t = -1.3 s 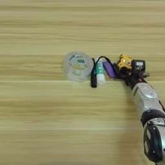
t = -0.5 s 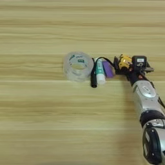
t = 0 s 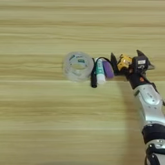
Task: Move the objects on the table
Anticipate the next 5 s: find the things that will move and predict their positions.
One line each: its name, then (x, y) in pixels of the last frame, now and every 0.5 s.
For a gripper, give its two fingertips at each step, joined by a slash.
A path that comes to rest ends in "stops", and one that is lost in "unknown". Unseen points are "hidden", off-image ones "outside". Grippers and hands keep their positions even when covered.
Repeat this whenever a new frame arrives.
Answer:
green and white glue stick: (100, 71) (101, 71) (101, 71) (102, 71) (103, 71) (104, 71) (104, 71) (104, 71) (104, 71) (103, 71) (101, 69)
black robot gripper: (112, 53)/(137, 50) (105, 59)/(130, 56) (99, 66)/(122, 61) (93, 73)/(115, 67) (94, 76)/(116, 69) (95, 78)/(117, 70) (94, 82)/(115, 74) (93, 85)/(114, 78) (95, 83)/(110, 78) (96, 79)/(108, 76) (99, 78)/(109, 75)

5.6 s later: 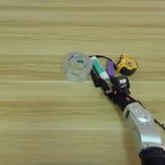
green and white glue stick: (100, 69) (116, 60) (140, 60) (145, 67) (145, 68) (142, 68) (139, 67) stops
black robot gripper: (99, 78)/(109, 76) (114, 69)/(124, 66) (137, 69)/(148, 67) (142, 76)/(153, 75) (141, 77)/(152, 75) (138, 76)/(154, 75) (133, 76)/(155, 75) (131, 75)/(155, 73) (125, 70)/(151, 68) (121, 70)/(145, 67) (119, 68)/(142, 64)

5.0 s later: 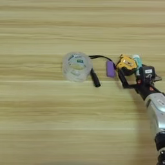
yellow and black tape measure: (127, 65) (127, 65) (127, 65) (127, 65) (127, 65) (126, 65) (122, 64) (117, 63) (102, 73) (81, 85) (77, 88)
black robot gripper: (119, 68)/(142, 64) (116, 67)/(140, 64) (115, 66)/(138, 63) (114, 64)/(137, 62) (115, 64)/(136, 62) (114, 64)/(136, 62) (110, 66)/(131, 60) (106, 68)/(126, 57) (92, 80)/(110, 65) (73, 94)/(88, 77) (69, 96)/(83, 79)

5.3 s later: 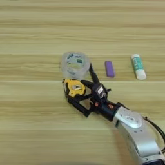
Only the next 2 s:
yellow and black tape measure: (75, 89) (73, 88) (73, 89) (75, 88) (76, 86)
black robot gripper: (67, 97)/(81, 81) (67, 96)/(79, 78) (65, 100)/(83, 82) (71, 93)/(89, 76) (76, 86)/(95, 70)

